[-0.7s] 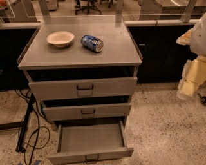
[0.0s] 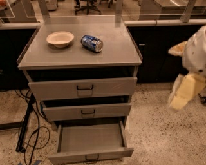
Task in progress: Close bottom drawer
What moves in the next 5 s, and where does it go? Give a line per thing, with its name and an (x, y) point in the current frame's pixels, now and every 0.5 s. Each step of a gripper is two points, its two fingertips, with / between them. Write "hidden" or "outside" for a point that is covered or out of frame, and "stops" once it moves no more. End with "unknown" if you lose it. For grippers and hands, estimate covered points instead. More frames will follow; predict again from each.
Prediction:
white gripper with yellow fingers: (169, 52)/(172, 109) (154, 78)/(151, 124) (145, 96)/(142, 126) (140, 109)/(138, 121) (137, 115)/(136, 121) (135, 121)/(133, 127) (129, 132)/(128, 138) (125, 136)/(124, 141) (120, 140)/(120, 144) (117, 143)/(117, 146) (116, 143)/(115, 146)

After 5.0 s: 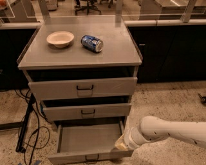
gray drawer with black handle: (91, 142) (91, 142) (91, 142) (91, 142) (91, 142) (91, 142) (91, 142) (91, 142) (91, 142) (91, 141) (91, 136)
white gripper with yellow fingers: (116, 143)/(115, 146) (118, 146)/(118, 148) (118, 148)/(117, 150) (116, 150)/(115, 152) (115, 152)/(115, 154) (114, 154)/(114, 157) (114, 157)/(114, 159) (113, 158)/(113, 161) (113, 158)/(113, 161) (114, 155)/(111, 162) (114, 148)/(109, 158)

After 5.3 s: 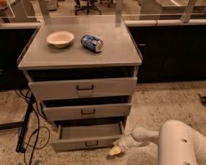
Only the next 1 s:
gray drawer with black handle: (91, 131) (90, 127) (90, 123)
white gripper with yellow fingers: (113, 143)/(109, 154) (111, 138)/(109, 145) (109, 133)/(108, 136)

